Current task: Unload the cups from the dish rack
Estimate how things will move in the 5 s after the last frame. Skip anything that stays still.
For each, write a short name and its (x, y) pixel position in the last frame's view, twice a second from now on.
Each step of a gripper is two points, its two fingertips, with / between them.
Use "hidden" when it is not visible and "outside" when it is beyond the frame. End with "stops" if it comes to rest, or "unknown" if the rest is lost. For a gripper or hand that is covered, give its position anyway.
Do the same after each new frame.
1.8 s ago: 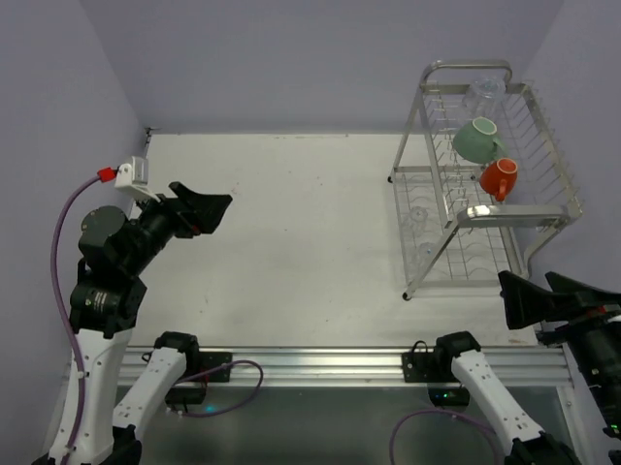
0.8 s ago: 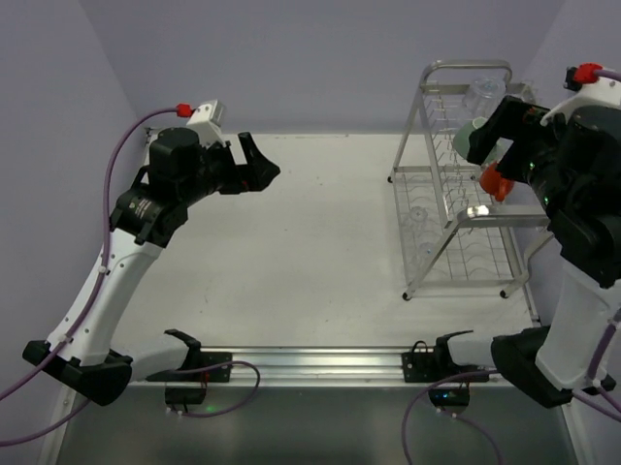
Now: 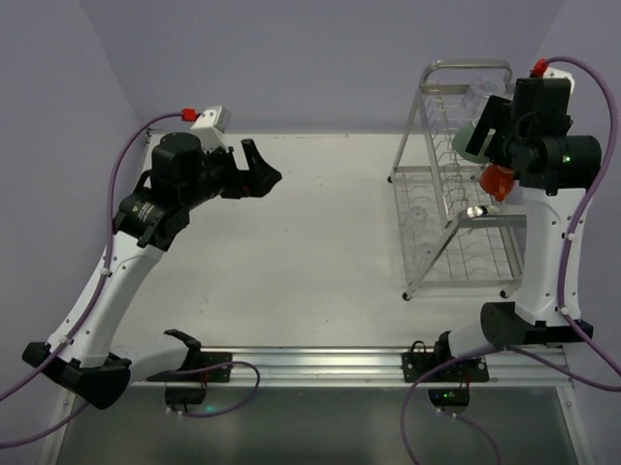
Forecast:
orange mug: (499, 178) (499, 178) (499, 178) (499, 178) (497, 178) (495, 174) (493, 168) (486, 164) (482, 162) (478, 158) (470, 155)
robot's left gripper: (248, 175)/(280, 175) (252, 177)/(284, 178) (254, 178)/(286, 180) (256, 179)/(287, 181) (257, 182)/(288, 185) (260, 182)/(290, 185) (268, 174)/(297, 176) (292, 157)/(315, 160) (348, 131)/(353, 136) (388, 136)/(384, 144) (413, 152)/(403, 162)
robot's right gripper: (481, 144)/(522, 158) (485, 160)/(524, 174) (488, 166)/(524, 179) (484, 168)/(519, 180) (483, 169)/(512, 179) (483, 167)/(512, 177) (486, 153)/(514, 164) (478, 153)/(505, 164) (472, 150)/(498, 163) (473, 144)/(496, 159) (462, 138)/(482, 153)

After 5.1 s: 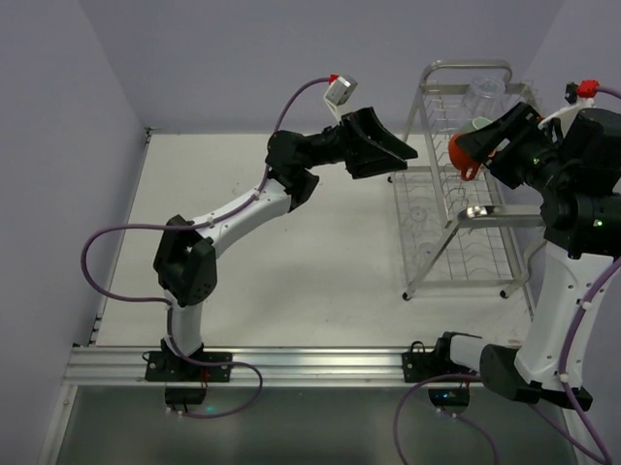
orange mug: (467, 154) (457, 158) (452, 158) (449, 158) (446, 159) (444, 160) (418, 169) (317, 135) (234, 179) (217, 214) (217, 218)
robot's left gripper: (416, 153)/(407, 163) (428, 158)/(419, 166) (436, 157)/(429, 164) (444, 159)/(436, 165) (446, 162)/(440, 166) (446, 163)/(446, 163) (426, 175)/(426, 175) (325, 131)/(325, 131) (234, 194)/(235, 194) (229, 220)/(229, 220) (229, 221)/(229, 221)
robot's right gripper: (460, 140)/(479, 155) (452, 145)/(469, 159) (448, 145)/(463, 158) (443, 146)/(457, 160) (440, 148)/(452, 161) (440, 148)/(452, 161) (440, 133)/(460, 150) (457, 122)/(487, 139) (476, 117)/(514, 135) (474, 122)/(516, 136) (475, 122)/(517, 135)

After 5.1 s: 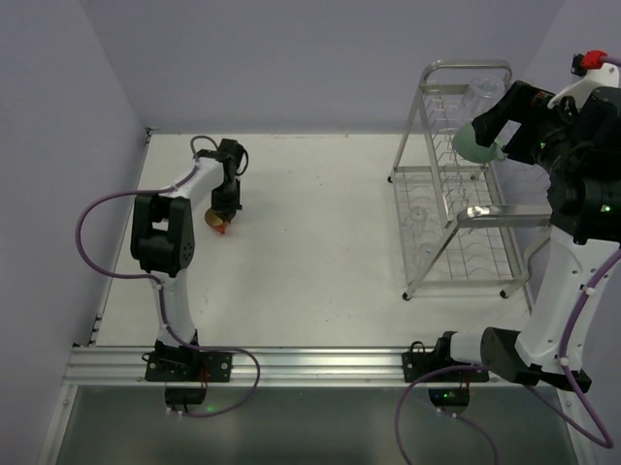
green mug: (477, 140) (477, 140) (477, 140) (477, 140) (478, 141) (479, 142) (480, 143) (482, 145) (483, 146) (482, 149) (484, 151)
robot's left gripper: (228, 222)/(228, 222) (222, 221)/(230, 221) (215, 186)/(232, 185) (241, 141)/(264, 137) (260, 136)/(281, 134) (263, 137)/(283, 134) (263, 139)/(284, 136) (266, 139)/(286, 137) (269, 144)/(289, 142) (270, 146)/(290, 144) (273, 148)/(293, 146)
robot's right gripper: (476, 120)/(519, 133) (476, 120)/(519, 132) (480, 124)/(523, 138) (468, 121)/(509, 132) (460, 126)/(501, 136) (459, 133)/(499, 142) (461, 133)/(497, 141) (465, 133)/(501, 142) (464, 135)/(503, 148) (462, 141)/(502, 154) (469, 141)/(501, 152)

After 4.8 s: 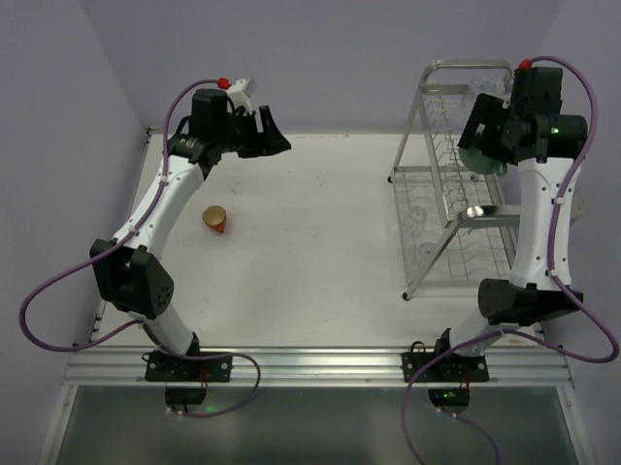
green mug: (483, 151) (484, 152) (481, 150) (481, 149) (481, 147) (480, 149) (479, 149) (479, 149) (483, 144) (485, 141) (492, 138)
robot's left gripper: (271, 147)/(290, 145) (287, 152)/(306, 151) (307, 147)/(322, 148) (314, 144)/(328, 146) (315, 145)/(330, 146) stops
robot's right gripper: (465, 144)/(501, 155) (469, 141)/(502, 152) (467, 138)/(500, 151) (467, 138)/(500, 151) (467, 135)/(499, 147) (465, 135)/(502, 148) (462, 136)/(502, 150) (469, 151)/(505, 163) (470, 155)/(493, 162) (480, 158)/(488, 160) (486, 158)/(489, 159)

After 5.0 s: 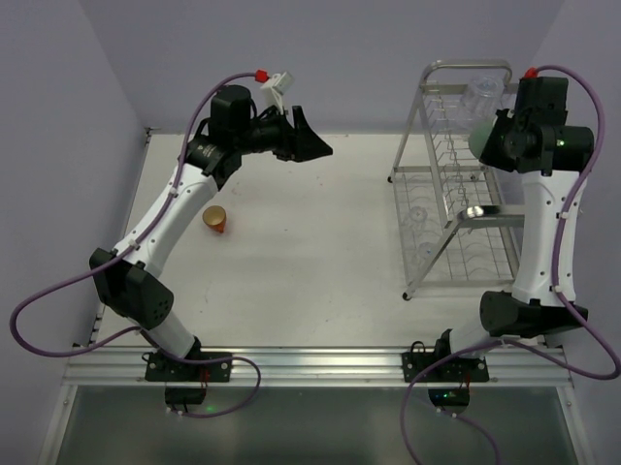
green mug: (492, 139) (503, 125) (495, 126) (456, 131) (433, 133) (417, 141) (413, 143) (350, 133) (271, 171) (251, 201) (242, 220)
robot's left gripper: (318, 148)/(332, 150) (318, 145)/(331, 147) (341, 136)/(341, 138) (385, 135)/(375, 135) (404, 137)/(393, 136) (412, 134)/(400, 132) (417, 135)/(417, 134) (373, 135)/(373, 135) (289, 169)/(290, 169) (255, 224)/(256, 224) (256, 228)/(256, 228)
robot's right gripper: (486, 158)/(489, 159) (494, 148)/(497, 150) (481, 151)/(483, 153) (447, 158)/(450, 159) (430, 164)/(432, 164) (417, 172)/(419, 171) (412, 170)/(414, 170) (418, 167)/(446, 164) (440, 147)/(477, 151) (435, 152)/(471, 154) (436, 154)/(474, 155)

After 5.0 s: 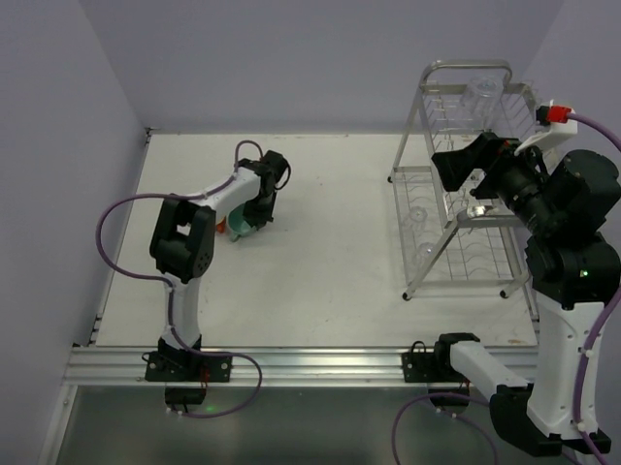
clear glass tumbler: (480, 101) (480, 101) (480, 101) (480, 101) (480, 101) (480, 101) (480, 101) (480, 101) (480, 101) (485, 104) (499, 115)
robot's left gripper: (256, 228)/(256, 228) (257, 225)/(258, 226) (247, 222)/(261, 225) (244, 193)/(263, 194) (270, 173)/(289, 173) (277, 171)/(296, 171) (280, 171)/(298, 172) (280, 171)/(298, 172) (280, 170)/(298, 171) stops
robot's right gripper: (436, 154)/(474, 155) (441, 138)/(481, 141) (444, 120)/(486, 126) (458, 106)/(501, 115) (462, 90)/(505, 100) (464, 80)/(507, 89) (461, 84)/(504, 91) (467, 78)/(508, 86) (466, 78)/(505, 85) (469, 81)/(499, 87) (480, 85)/(513, 94)

